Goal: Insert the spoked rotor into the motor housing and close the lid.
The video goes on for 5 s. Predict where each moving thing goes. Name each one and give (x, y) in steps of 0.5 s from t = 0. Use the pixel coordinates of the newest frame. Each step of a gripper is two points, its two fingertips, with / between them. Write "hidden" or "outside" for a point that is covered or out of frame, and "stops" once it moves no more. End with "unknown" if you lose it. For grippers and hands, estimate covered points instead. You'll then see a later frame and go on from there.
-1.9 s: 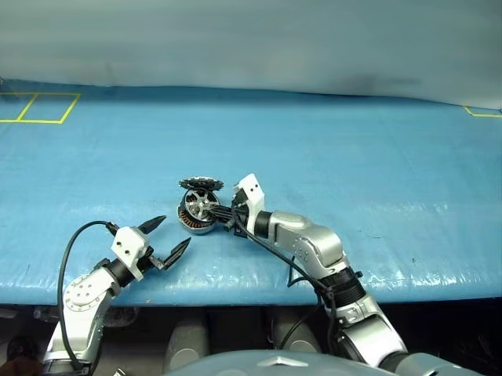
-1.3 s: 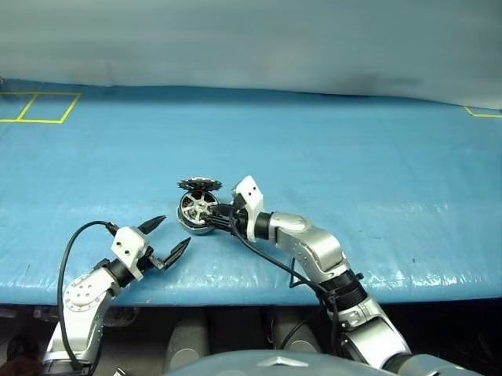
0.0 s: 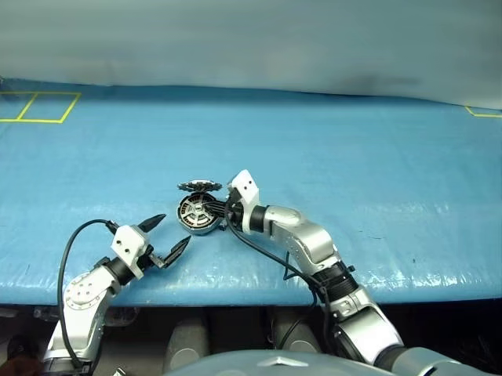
round silver motor lid: (200, 186) (198, 186) (198, 190) (197, 193) (197, 198) (196, 209) (196, 208) (196, 208) (195, 208) (197, 210) (199, 212)
right gripper: (202, 205)/(205, 202) (201, 208)/(203, 204) (200, 202)/(203, 199) (197, 193)/(200, 190) (195, 193)/(198, 190) (192, 222)/(196, 218) (190, 219)/(199, 206) (183, 212)/(201, 189) (186, 216)/(201, 195) (188, 219)/(202, 196) (191, 222)/(203, 197)

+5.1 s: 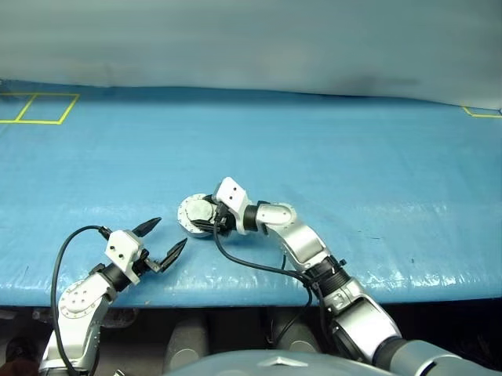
left gripper: (162, 218)/(187, 238) (168, 213)/(187, 226) (177, 210)/(187, 217) (186, 209)/(189, 212) (187, 209)/(190, 211) (185, 210)/(188, 212) (184, 210)/(188, 213) (184, 211)/(187, 213) (179, 212)/(182, 215) (179, 212)/(182, 215) (175, 209)/(185, 213)
right gripper: (191, 222)/(203, 197) (190, 222)/(203, 198) (190, 222)/(204, 198) (192, 222)/(206, 198) (204, 220)/(221, 201) (227, 216)/(245, 214) (218, 217)/(231, 218) (210, 218)/(218, 222) (209, 217)/(213, 222) stops

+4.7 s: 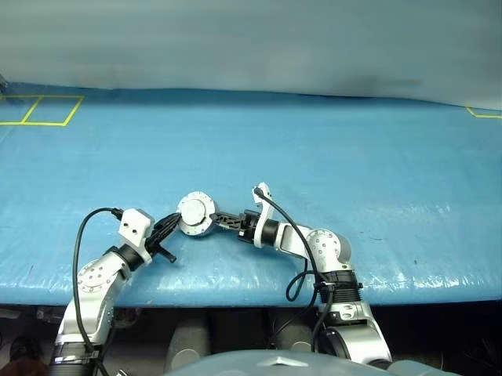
silver motor housing: (197, 215) (197, 214) (197, 213) (210, 187) (206, 182) (203, 173) (207, 171) (207, 171) (205, 171) (204, 169) (198, 170)
round silver motor lid: (195, 213) (195, 212) (196, 211) (209, 184) (206, 179) (202, 170) (206, 168) (206, 168) (204, 167) (203, 166) (198, 167)
left gripper: (179, 212)/(182, 215) (173, 207)/(187, 211) (169, 202)/(191, 206) (170, 202)/(184, 198) (184, 196)/(193, 189) (193, 183)/(198, 171) (195, 183)/(200, 170) (194, 182)/(198, 169) (191, 179)/(194, 165) (188, 176)/(189, 161) (195, 178)/(196, 164)
right gripper: (209, 215)/(213, 220) (209, 212)/(213, 218) (209, 209)/(213, 215) (226, 179)/(227, 188) (224, 173)/(227, 183) (223, 166)/(226, 176) (226, 164)/(229, 174) (225, 165)/(229, 175) (223, 166)/(227, 175) (223, 166)/(226, 175) (219, 166)/(223, 175)

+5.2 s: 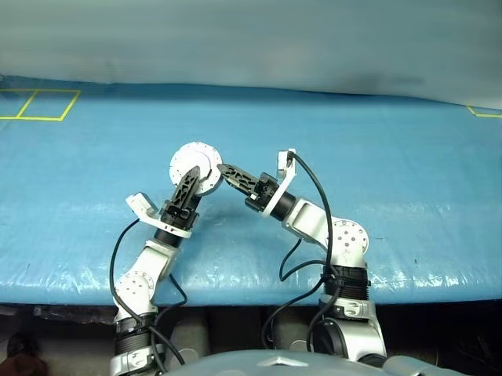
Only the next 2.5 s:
silver motor housing: (196, 171) (193, 178) (175, 178) (153, 179) (129, 181) (132, 182)
round silver motor lid: (195, 168) (192, 176) (175, 176) (153, 176) (127, 178) (131, 178)
left gripper: (198, 179)/(198, 165) (197, 172)/(198, 161) (179, 172)/(179, 161) (156, 174)/(155, 163) (128, 177)/(120, 163) (147, 160)/(118, 151)
right gripper: (217, 165)/(221, 175) (213, 173)/(219, 181) (217, 170)/(224, 180) (223, 166)/(229, 180) (219, 169)/(224, 181) (228, 174)/(238, 173)

